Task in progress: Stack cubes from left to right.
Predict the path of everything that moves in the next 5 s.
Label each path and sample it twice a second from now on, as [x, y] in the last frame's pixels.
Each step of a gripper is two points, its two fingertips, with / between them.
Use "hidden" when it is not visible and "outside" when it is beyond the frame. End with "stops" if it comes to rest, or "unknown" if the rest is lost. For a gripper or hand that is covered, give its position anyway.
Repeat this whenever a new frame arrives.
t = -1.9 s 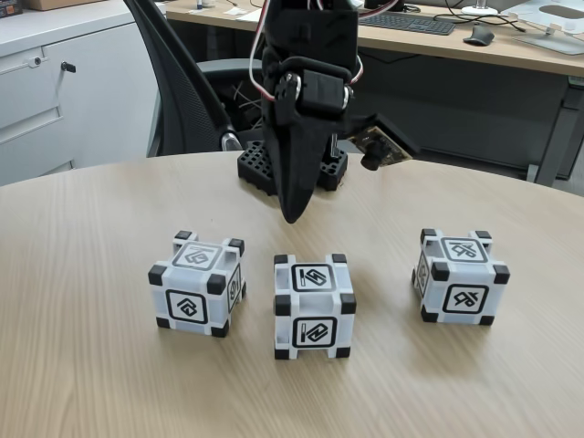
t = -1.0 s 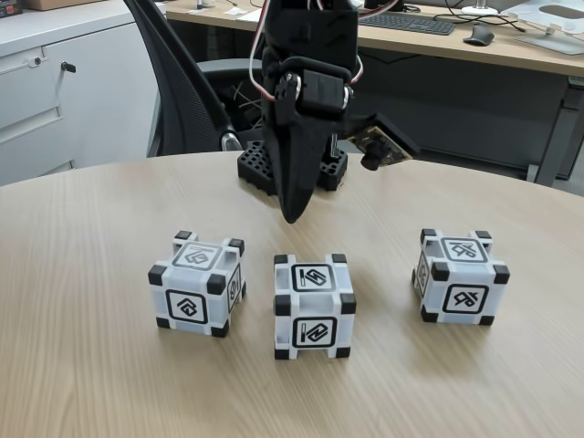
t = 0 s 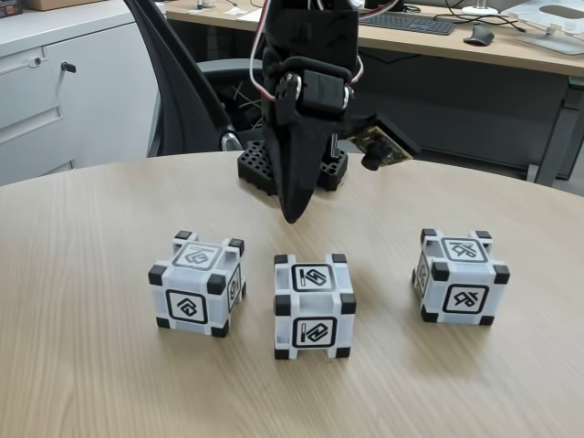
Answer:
white cube with crossed-loop symbols: [461, 276] [461, 276] [461, 276] [461, 276] [461, 276] [461, 276] [461, 276] [461, 276] [461, 274] [458, 267] [478, 252]
gripper: [295, 229]/[295, 229] [297, 206]/[297, 206] [301, 206]/[301, 206] [300, 258]/[300, 258] [400, 250]/[400, 250] [458, 233]/[465, 241] [457, 227]/[527, 299] [446, 222]/[512, 298] [424, 242]/[469, 330] [425, 261]/[446, 308] [435, 258]/[457, 302]

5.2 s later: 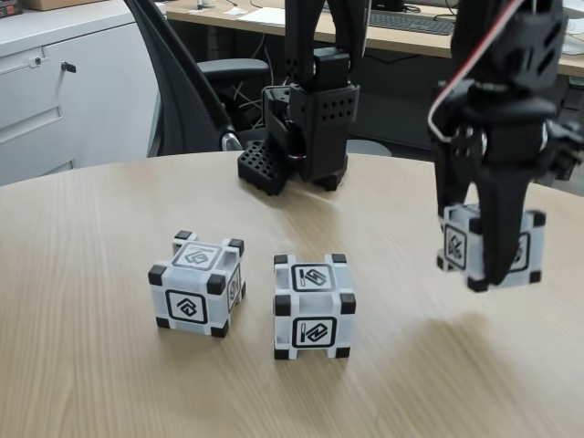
white cube with crossed-loop symbols: [491, 245] [460, 242] [390, 255] [383, 237] [403, 195] [238, 182] [157, 228] [171, 233] [189, 222] [197, 215] [192, 219]
white cube with S-shaped symbols: [313, 306] [313, 306] [303, 304] [296, 303] [311, 307] stops
gripper: [454, 245]/[482, 285] [433, 245]/[458, 283] [348, 258]/[354, 300] [346, 258]/[352, 300] [372, 223]/[388, 240] [220, 211]/[192, 231] [152, 245]/[107, 283] [179, 225]/[141, 267] [197, 207]/[164, 251] [198, 206]/[166, 251] [198, 201]/[152, 272]

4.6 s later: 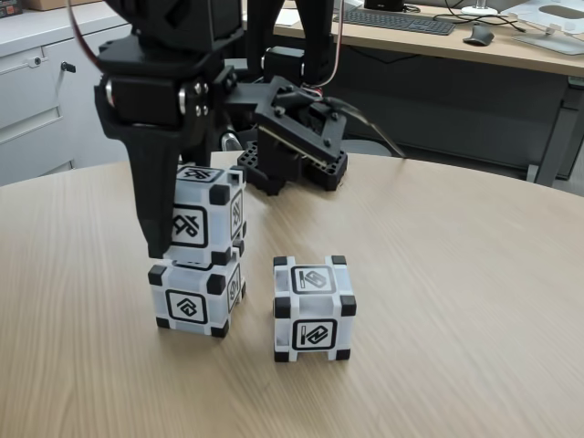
white cube with crossed-loop symbols: [198, 214] [191, 220] [183, 226] stops
white cube with S-shaped symbols: [314, 308] [314, 308] [314, 308] [314, 308] [314, 308] [313, 307] [313, 293] [323, 242] [284, 194] [231, 149] [207, 123]
gripper: [198, 206]/[165, 253] [198, 201]/[152, 272] [269, 214]/[245, 291] [319, 222]/[317, 308] [316, 241]/[313, 339] [315, 262]/[310, 361] [314, 273]/[312, 325] [320, 244]/[322, 289] [327, 172]/[339, 189] [269, 157]/[269, 168] [207, 149]/[193, 161]

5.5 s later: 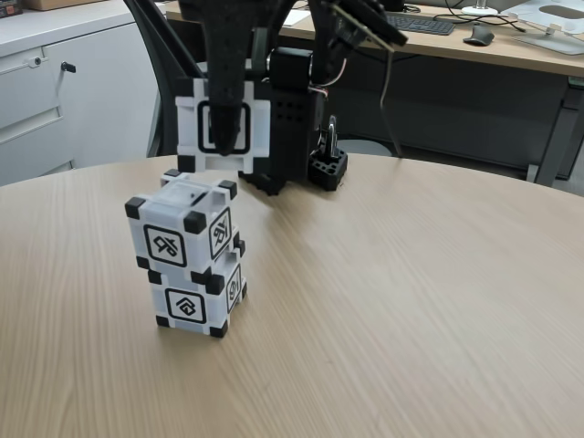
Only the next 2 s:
white cube with S-shaped symbols: [224, 126] [186, 119] [181, 126] [188, 158] [188, 158]
gripper: [230, 136]/[224, 158] [200, 129]/[189, 152] [195, 128]/[183, 150] [195, 123]/[175, 157] [198, 122]/[173, 155]

